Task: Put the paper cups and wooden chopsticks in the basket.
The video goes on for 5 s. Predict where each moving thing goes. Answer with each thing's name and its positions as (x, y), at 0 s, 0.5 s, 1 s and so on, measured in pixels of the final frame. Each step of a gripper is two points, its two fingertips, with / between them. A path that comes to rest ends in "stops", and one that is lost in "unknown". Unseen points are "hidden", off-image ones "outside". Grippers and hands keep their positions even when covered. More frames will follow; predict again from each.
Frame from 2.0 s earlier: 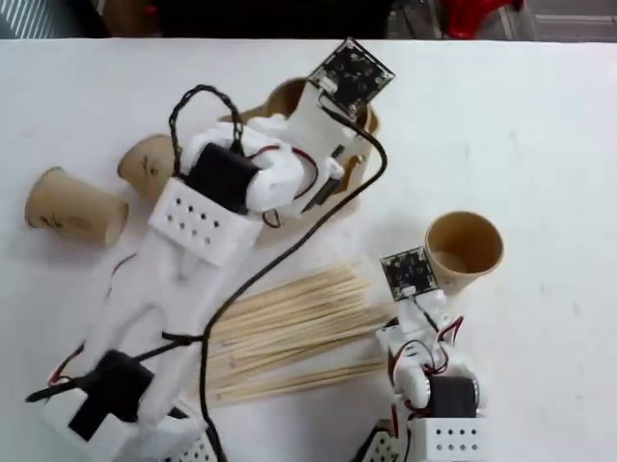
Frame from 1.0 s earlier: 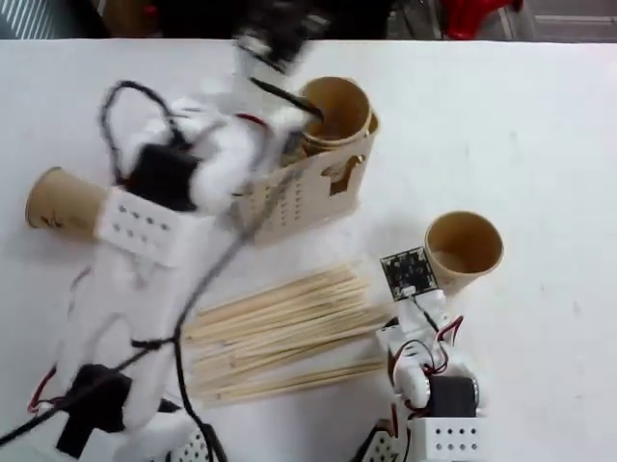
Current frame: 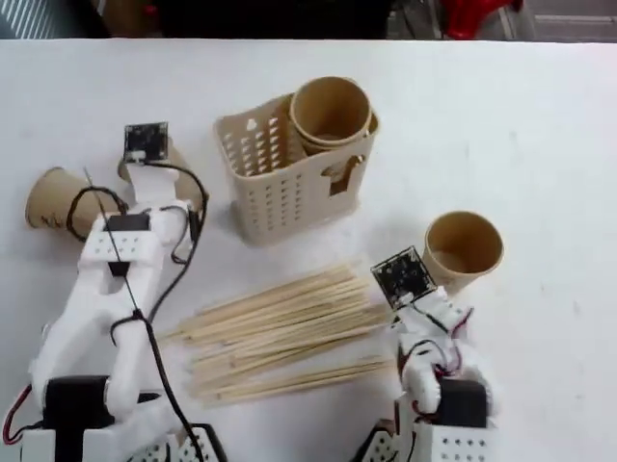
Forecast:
brown paper cup: (461, 251) (458, 251) (457, 252) (457, 252) (463, 230) (371, 141) (366, 132) (361, 124) (356, 115) (335, 113) (331, 109)
right gripper: (400, 320)/(413, 315) (450, 292)/(483, 280) (472, 253)/(516, 249) (474, 251)/(489, 250) (492, 229)/(502, 228) (420, 134)/(434, 124) (409, 125)/(421, 117) (397, 116)/(409, 111) (386, 107)/(396, 104) (368, 113)/(379, 110) (354, 64)/(410, 64)

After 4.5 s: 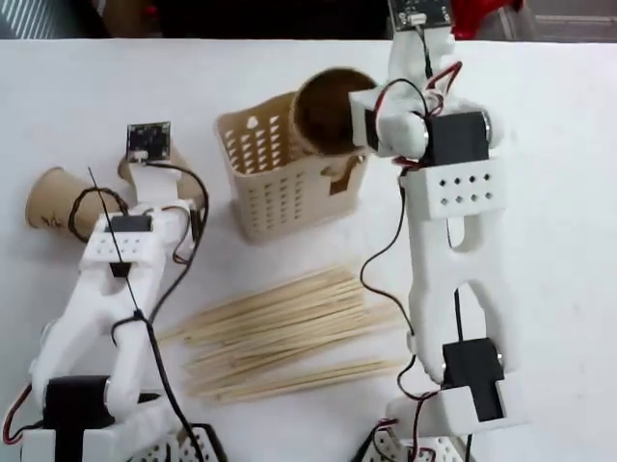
brown paper cup: (76, 207) (76, 207) (76, 207) (76, 207) (76, 207) (76, 207) (76, 207) (82, 210) (88, 209) (94, 196) (111, 184)
brown paper cup: (164, 179) (164, 179) (164, 179) (164, 179) (164, 179) (164, 179) (164, 179) (164, 179) (164, 179) (170, 176) (180, 170)
left gripper: (159, 198)/(173, 198) (159, 198)/(173, 198) (159, 198)/(173, 198) (154, 196)/(179, 200) (76, 177)/(116, 192) (25, 176)/(68, 198) (23, 180)/(63, 204) (46, 200)/(79, 233) (57, 207)/(91, 245) (57, 184)/(81, 211) (81, 165)/(108, 192)
right gripper: (368, 113)/(379, 110) (354, 64)/(410, 64) (424, 201)/(481, 190) (421, 299)/(462, 288) (417, 307)/(449, 297) (411, 317)/(437, 309) stops

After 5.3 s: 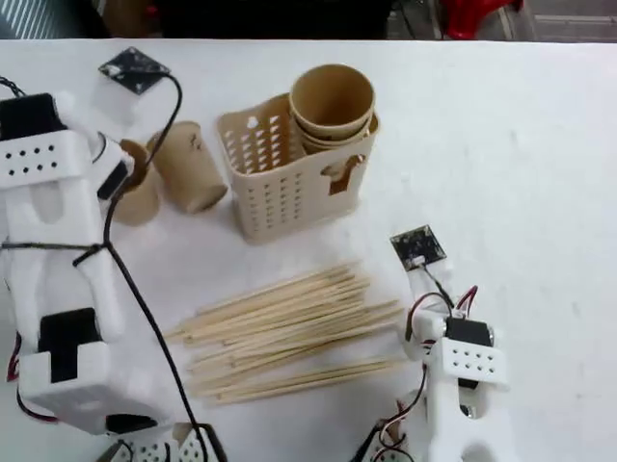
brown paper cup: (125, 182) (124, 183) (121, 182) (118, 180) (117, 179) (113, 177) (78, 139) (155, 74) (252, 59) (303, 81) (307, 101)
left gripper: (94, 157)/(123, 185) (99, 171)/(143, 208) (102, 177)/(148, 211) (98, 174)/(139, 203) (100, 171)/(142, 199) (108, 169)/(145, 194) (89, 146)/(99, 155) (168, 92)/(177, 99) (261, 82)/(270, 89) (311, 103)/(320, 110) (319, 118)/(328, 125)

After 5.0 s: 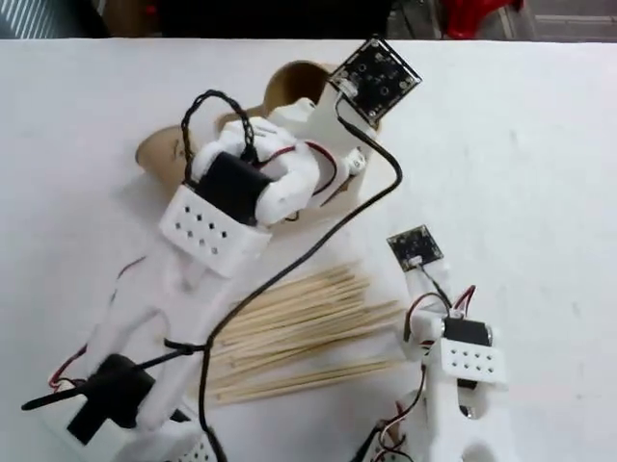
brown paper cup: (307, 101) (309, 96) (320, 103) (330, 109) stops
brown paper cup: (178, 170) (178, 170) (178, 170) (178, 170) (178, 170) (178, 170) (185, 181) (196, 199) (195, 234) stops
left gripper: (319, 118)/(328, 125) (307, 99)/(339, 123) (302, 94)/(342, 123) (297, 89)/(345, 122) (277, 86)/(326, 116) (143, 104)/(191, 111) (113, 122)/(157, 128) (154, 140)/(191, 159) (138, 167)/(177, 193) (140, 189)/(182, 214) (154, 211)/(184, 229)

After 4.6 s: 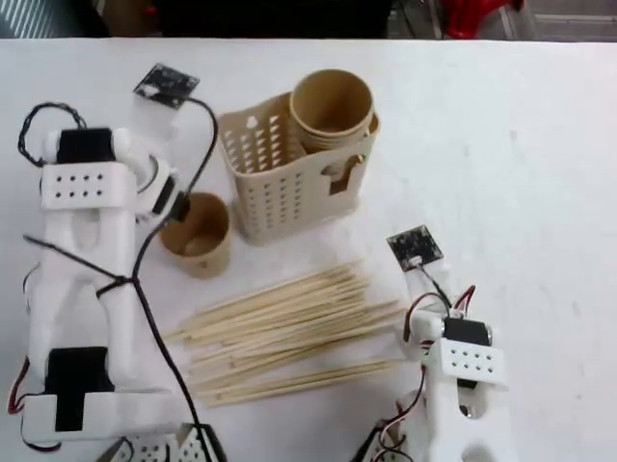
brown paper cup: (197, 234) (197, 234) (197, 199) (285, 113) (324, 84) (338, 92) (335, 98) (330, 105) stops
left gripper: (142, 193)/(185, 218) (157, 216)/(183, 232) (166, 182)/(177, 190) (241, 108)/(252, 114) (282, 84)/(291, 89) (285, 84)/(313, 95) (267, 59)/(325, 75) (266, 39)/(331, 48) (267, 87)/(316, 103) (251, 98)/(298, 113) (163, 152)/(206, 155)
right gripper: (408, 321)/(433, 313) (408, 321)/(433, 313) (408, 321)/(433, 313) (408, 321)/(433, 313) (408, 321)/(433, 313) (408, 321)/(433, 313) (408, 321)/(433, 313) (408, 321)/(433, 313) (408, 321)/(433, 313) (406, 319)/(432, 310) (399, 309)/(425, 298)

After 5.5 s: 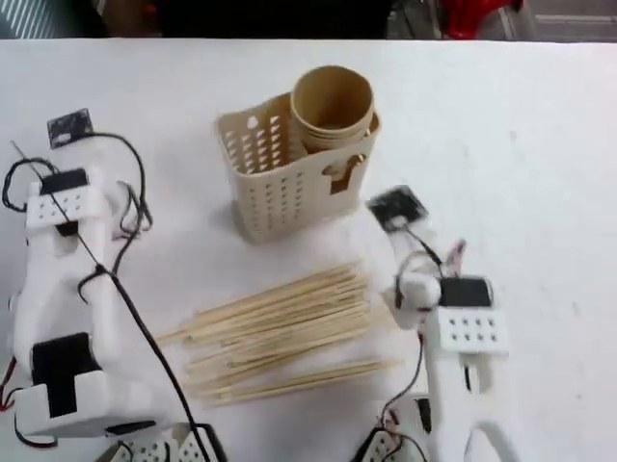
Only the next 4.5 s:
wooden chopstick: (279, 288) (279, 288) (278, 291) (278, 292) (278, 295) (278, 299) hidden hidden (270, 101) (260, 79)
right gripper: (392, 299)/(418, 286) (292, 308)/(301, 276) (294, 305)/(298, 283) (293, 308)/(297, 282) (291, 308)/(294, 285) (287, 306)/(288, 294) (294, 296)/(296, 289) (305, 254)/(311, 247) (274, 118)/(285, 113) (253, 82)/(265, 78)

